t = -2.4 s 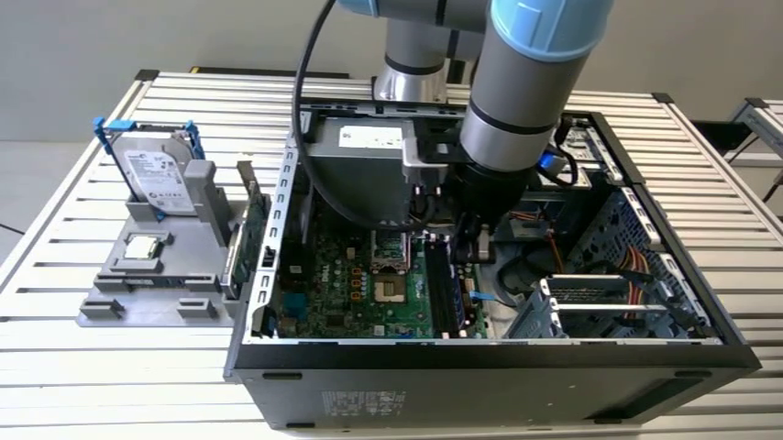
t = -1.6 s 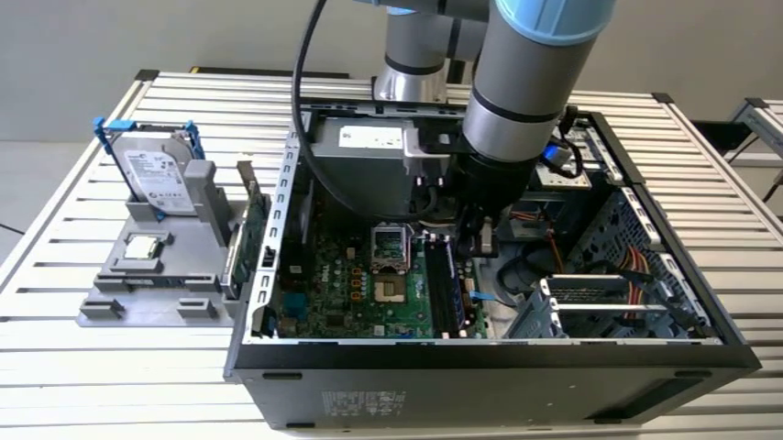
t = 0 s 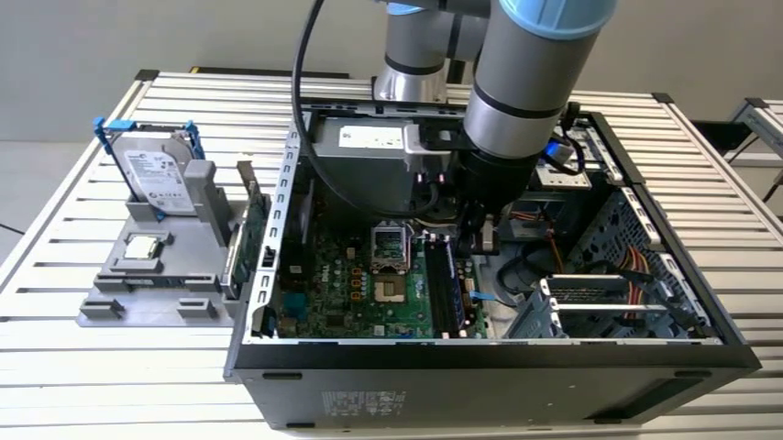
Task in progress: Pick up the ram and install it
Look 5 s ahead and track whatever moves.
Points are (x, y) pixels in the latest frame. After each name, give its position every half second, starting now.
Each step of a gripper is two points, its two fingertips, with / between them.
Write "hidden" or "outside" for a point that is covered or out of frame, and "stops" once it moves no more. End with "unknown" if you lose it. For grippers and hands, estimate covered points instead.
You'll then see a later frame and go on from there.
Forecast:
gripper: (461, 253)/(461, 253) (462, 252)/(462, 252) (462, 252)/(462, 252) (461, 254)/(461, 254) (459, 260)/(459, 260) (458, 265)/(458, 265) (457, 270)/(457, 270) (456, 273)/(456, 273) (456, 272)/(456, 272) (459, 263)/(459, 263) (462, 256)/(462, 256)

